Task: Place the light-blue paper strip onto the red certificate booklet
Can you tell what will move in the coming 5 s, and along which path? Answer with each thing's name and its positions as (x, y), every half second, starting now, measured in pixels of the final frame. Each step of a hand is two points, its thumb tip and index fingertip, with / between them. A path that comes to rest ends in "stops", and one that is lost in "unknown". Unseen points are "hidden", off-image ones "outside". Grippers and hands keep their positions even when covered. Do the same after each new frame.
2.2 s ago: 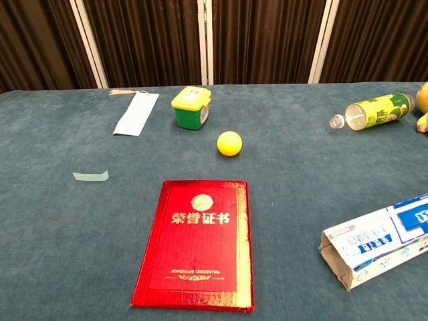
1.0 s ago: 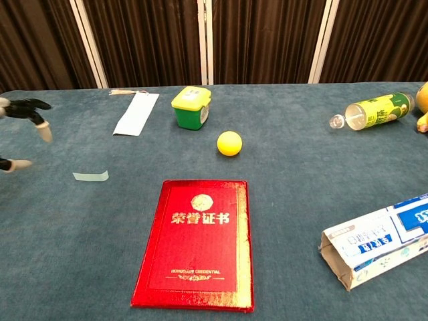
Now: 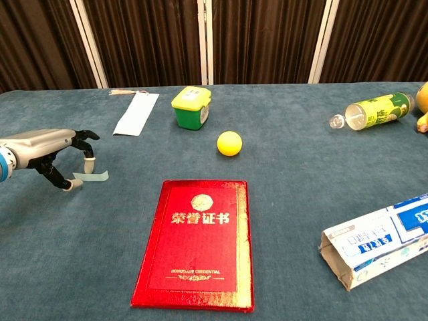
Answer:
light-blue paper strip: (91, 177) (90, 178) (127, 169) (179, 191) (193, 211) (190, 216) stops
left robot hand: (82, 182)/(88, 173) (86, 179)/(85, 176) (120, 169)/(118, 167) (173, 189)/(172, 186) (184, 202)/(218, 163) (123, 156)/(166, 80) outside outside outside outside outside
right robot hand: outside outside outside outside outside outside outside (352, 123)/(314, 141) (267, 148)/(237, 171) (216, 184)/(196, 205) (202, 204)/(189, 223)

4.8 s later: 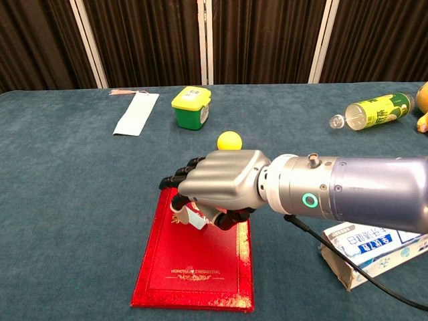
light-blue paper strip: (190, 216) (190, 216) (191, 217) (195, 215) (201, 214) (198, 218) (203, 215) (202, 215) (201, 216) (199, 219) (200, 216)
right robot hand: (199, 204)/(185, 223) (208, 204)/(195, 223) (221, 204)/(208, 223) (222, 209)/(210, 226) (223, 211)/(211, 227) (219, 219)/(208, 234) (225, 213)/(213, 229) (224, 211)/(211, 227) (219, 201)/(207, 219) (225, 202)/(214, 219) (223, 191)/(210, 209)

